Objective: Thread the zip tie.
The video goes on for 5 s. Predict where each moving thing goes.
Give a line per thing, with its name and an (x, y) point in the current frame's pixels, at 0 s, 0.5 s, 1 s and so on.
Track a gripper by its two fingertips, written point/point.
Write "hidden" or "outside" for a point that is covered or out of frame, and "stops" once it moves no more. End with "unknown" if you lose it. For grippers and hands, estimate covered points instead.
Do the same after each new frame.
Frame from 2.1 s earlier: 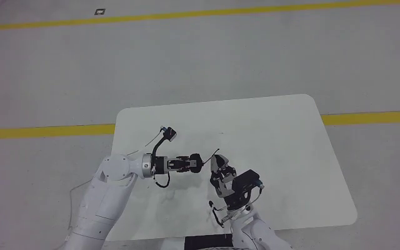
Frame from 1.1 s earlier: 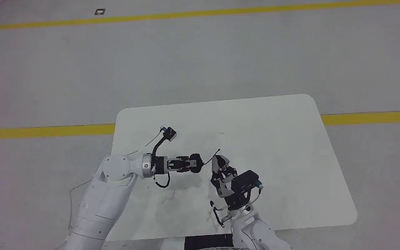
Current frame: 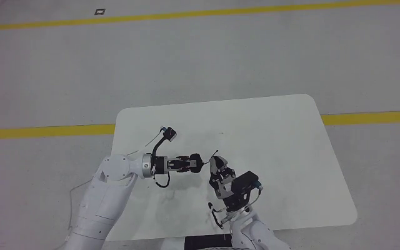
black zip tie: (211, 157) (209, 158) (207, 159) (207, 159) (206, 160) (209, 158) (214, 157) (220, 154) (225, 152) stops
robot's right gripper: (212, 156)/(212, 156) (208, 158)/(208, 158) (206, 158)/(206, 158) (206, 159)/(206, 159) (205, 160)/(205, 160) (206, 159)/(206, 159) (215, 154)/(216, 154) (221, 151)/(221, 151) (226, 150)/(226, 150) stops

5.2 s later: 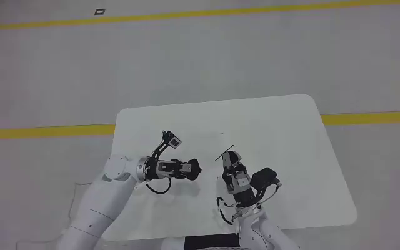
black zip tie: (224, 152) (224, 152) (224, 152) (224, 152) (224, 152) (224, 152) (224, 152) (221, 156) (217, 159) (215, 161) (210, 160)
second black zip tie: (198, 170) (196, 169) (191, 166) (191, 166) (191, 166) (191, 166) (193, 164) stops
robot's left gripper: (200, 169)/(200, 169) (198, 168)/(198, 168) (193, 165)/(193, 165) (193, 165)/(193, 165) (193, 165)/(193, 165) (193, 165)/(193, 165) (195, 163)/(194, 163) stops
robot's right gripper: (225, 151)/(226, 150) (225, 151)/(226, 150) (225, 151)/(226, 150) (225, 151)/(226, 150) (225, 151)/(226, 150) (225, 151)/(226, 150) (225, 151)/(226, 150) (225, 151)/(226, 150) (225, 150)/(226, 150) (214, 160)/(215, 160) (214, 157)/(214, 157)

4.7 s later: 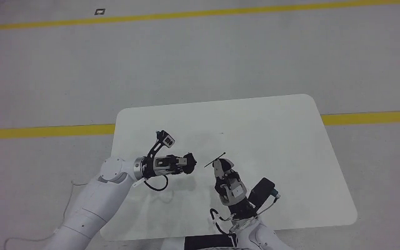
black zip tie: (215, 160) (207, 159) (205, 157) stops
robot's right gripper: (216, 158)/(216, 158) (208, 158)/(208, 158) (206, 156)/(207, 156) stops

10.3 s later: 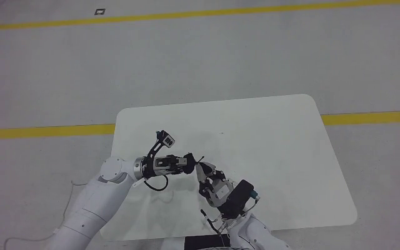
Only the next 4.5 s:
black zip tie: (198, 162) (194, 165) (195, 162) (198, 159) (201, 156) (202, 155) (202, 154) (203, 156) (208, 154) (212, 153)
robot's right gripper: (197, 162)/(197, 162) (194, 164)/(194, 164) (194, 162)/(195, 162) (200, 157)/(200, 157) (202, 155)/(202, 154) (202, 154)/(202, 154) (202, 154)/(202, 153) (205, 154)/(205, 154) (208, 153)/(208, 153) (211, 152)/(212, 152)

